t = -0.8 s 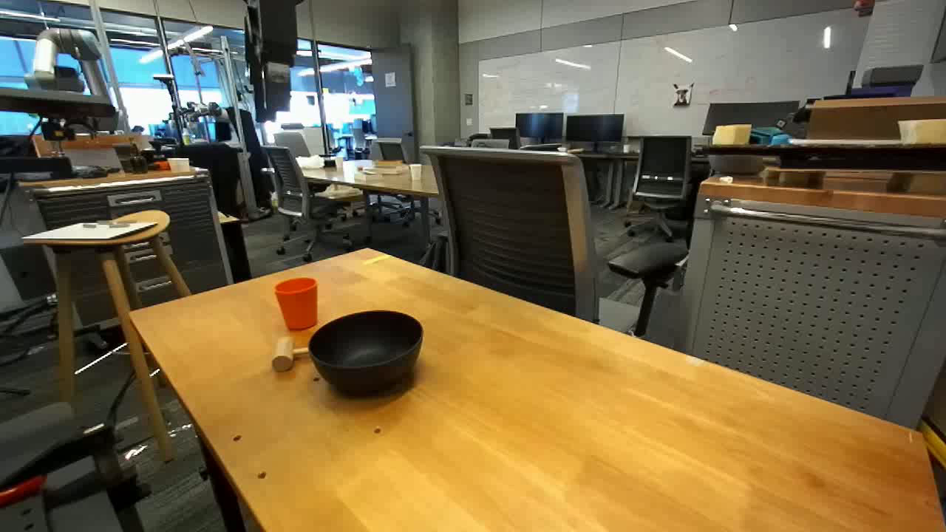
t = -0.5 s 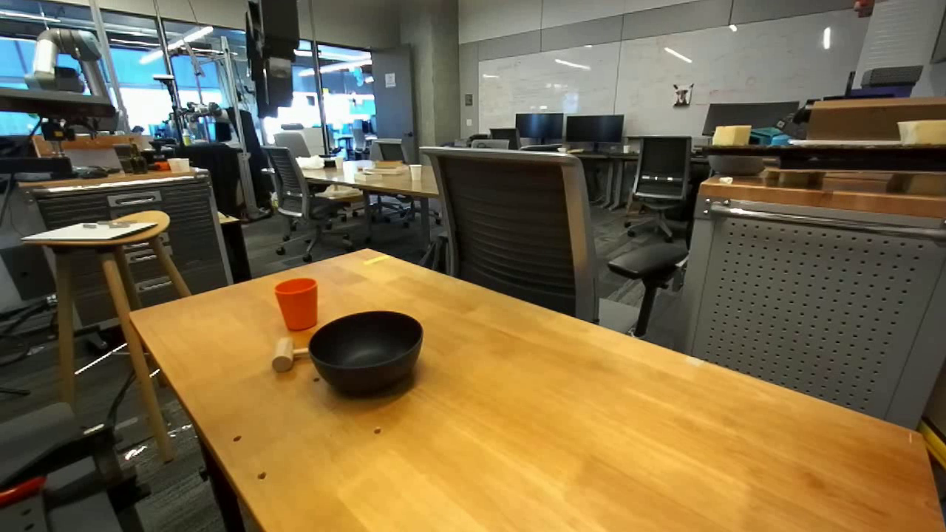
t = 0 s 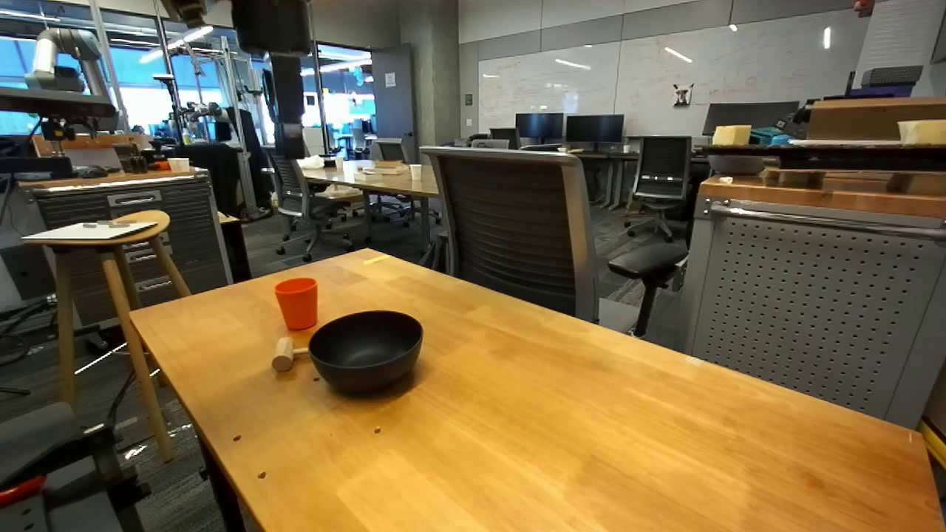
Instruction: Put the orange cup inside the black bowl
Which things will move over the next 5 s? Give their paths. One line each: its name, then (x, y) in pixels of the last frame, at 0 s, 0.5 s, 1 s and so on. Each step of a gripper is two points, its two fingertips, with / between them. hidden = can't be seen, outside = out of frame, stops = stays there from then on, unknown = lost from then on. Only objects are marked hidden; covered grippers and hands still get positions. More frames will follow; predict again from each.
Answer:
orange cup: (297, 303) (297, 303) (297, 303) (297, 303) (297, 302) (298, 298) (298, 295) (368, 265) (366, 293) (339, 329) (355, 337)
gripper: (296, 158)/(287, 156) (291, 221)/(283, 208) (287, 273)/(277, 260) (283, 289)/(269, 278) (313, 292)/(296, 284) (310, 316)/(303, 310) (291, 311)/(291, 309) (380, 251)/(380, 250) (351, 320)/(353, 318) (328, 329)/(329, 327) (358, 329)/(364, 321)

